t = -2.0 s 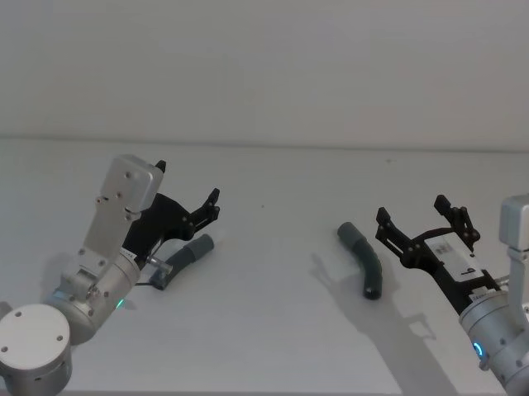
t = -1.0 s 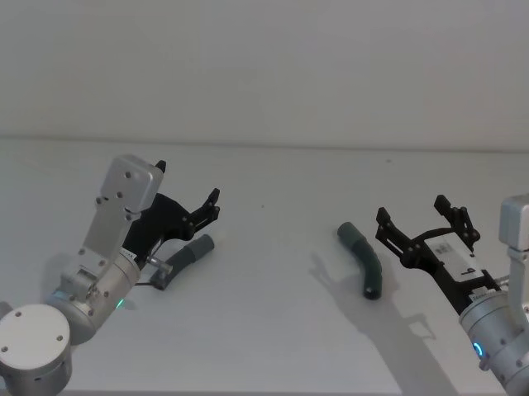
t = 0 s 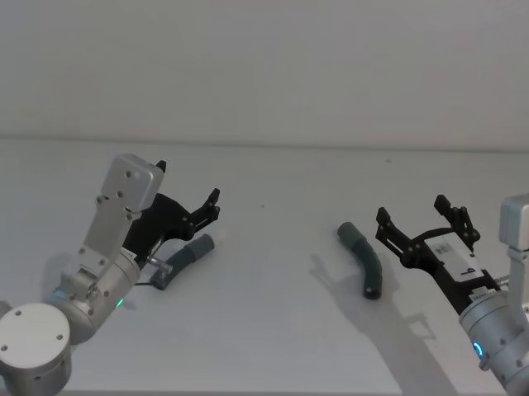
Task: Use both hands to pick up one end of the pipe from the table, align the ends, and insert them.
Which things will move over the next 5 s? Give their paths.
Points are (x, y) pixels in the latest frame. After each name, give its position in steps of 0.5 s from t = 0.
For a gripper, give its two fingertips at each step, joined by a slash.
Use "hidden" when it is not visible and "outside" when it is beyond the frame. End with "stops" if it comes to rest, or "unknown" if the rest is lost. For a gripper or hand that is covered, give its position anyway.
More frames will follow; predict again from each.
robot's left gripper: (163, 161)/(215, 190) (163, 170)/(212, 200) (164, 184)/(209, 215) (164, 198)/(204, 229) (169, 208)/(206, 241) (173, 218)/(208, 250) (173, 220)/(209, 251) (178, 220)/(213, 251) (180, 224)/(215, 254) (182, 227)/(216, 257) (183, 236)/(218, 265)

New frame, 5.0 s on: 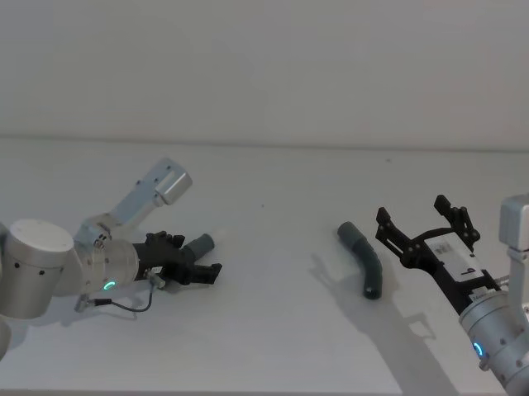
robot's left gripper: (183, 236)/(218, 265) (184, 236)/(213, 259) (185, 236)/(210, 256) (186, 237)/(208, 254) (188, 239)/(205, 253) stops
robot's right gripper: (384, 215)/(439, 202) (384, 215)/(439, 202) (384, 215)/(439, 202) (384, 215)/(439, 202) (381, 210)/(436, 195) (370, 221)/(421, 200) (359, 234)/(406, 211) (353, 245)/(398, 222) (347, 255)/(391, 233) (343, 262)/(386, 241) (341, 266)/(383, 246)

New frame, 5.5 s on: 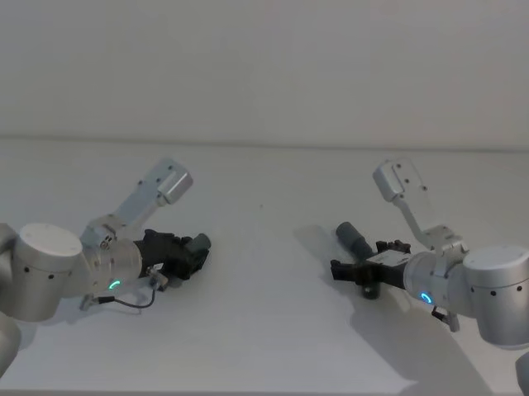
gray hose with white connector: (184, 257) (184, 257) (184, 257) (184, 257) (193, 248) (205, 239) (211, 241) (214, 251) (218, 262) (222, 265) (225, 264)
gray hose with wide socket: (363, 258) (361, 260) (358, 261) (356, 262) (353, 241) (360, 218) (377, 225) (386, 241) (377, 258) (367, 280) (359, 288)
robot's left gripper: (190, 240)/(203, 251) (190, 241)/(203, 251) (189, 241)/(203, 251) (190, 241)/(203, 251) (198, 233)/(211, 246) (214, 221)/(225, 236) (223, 224)/(232, 241) (228, 237)/(233, 256) (235, 247)/(238, 267) (239, 251)/(241, 272) (242, 254)/(243, 275)
robot's right gripper: (339, 268)/(381, 250) (342, 268)/(378, 253) (354, 264)/(367, 259) (354, 264)/(366, 259) (350, 245)/(363, 240) (355, 217)/(368, 210) (374, 226)/(384, 217) (385, 245)/(393, 234) (374, 265)/(379, 250) (363, 287)/(366, 271) (355, 297)/(358, 281)

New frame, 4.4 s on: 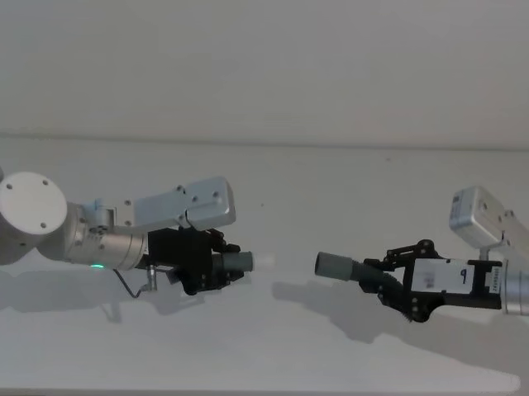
gray hose with white connector: (222, 265) (224, 264) (231, 264) (237, 264) (238, 266) (239, 263) (241, 261) (243, 261) (245, 261) stops
gray hose with wide socket: (369, 278) (360, 287) (355, 289) (351, 289) (350, 288) (352, 283) (353, 279) (352, 276) stops
robot's left gripper: (238, 250)/(241, 271) (241, 254)/(242, 275) (248, 255)/(249, 276) (255, 254)/(255, 275) (256, 252)/(257, 273) (256, 248)/(257, 269) (258, 245)/(259, 266) (261, 246)/(262, 267) (262, 247)/(263, 268) stops
robot's right gripper: (365, 284)/(368, 268) (357, 296)/(359, 280) (351, 301)/(353, 285) (347, 299)/(349, 283) (346, 296)/(349, 280) (348, 289)/(352, 274) (349, 282)/(353, 268) stops

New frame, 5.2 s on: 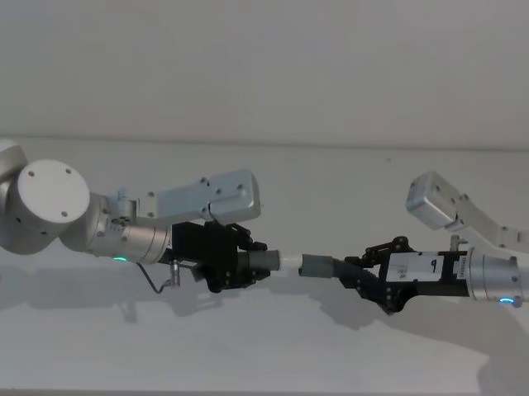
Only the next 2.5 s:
robot's left gripper: (266, 249)/(267, 270) (265, 251)/(267, 272) (267, 246)/(269, 267) (270, 243)/(272, 264) (278, 253)/(279, 275) (278, 255)/(278, 276)

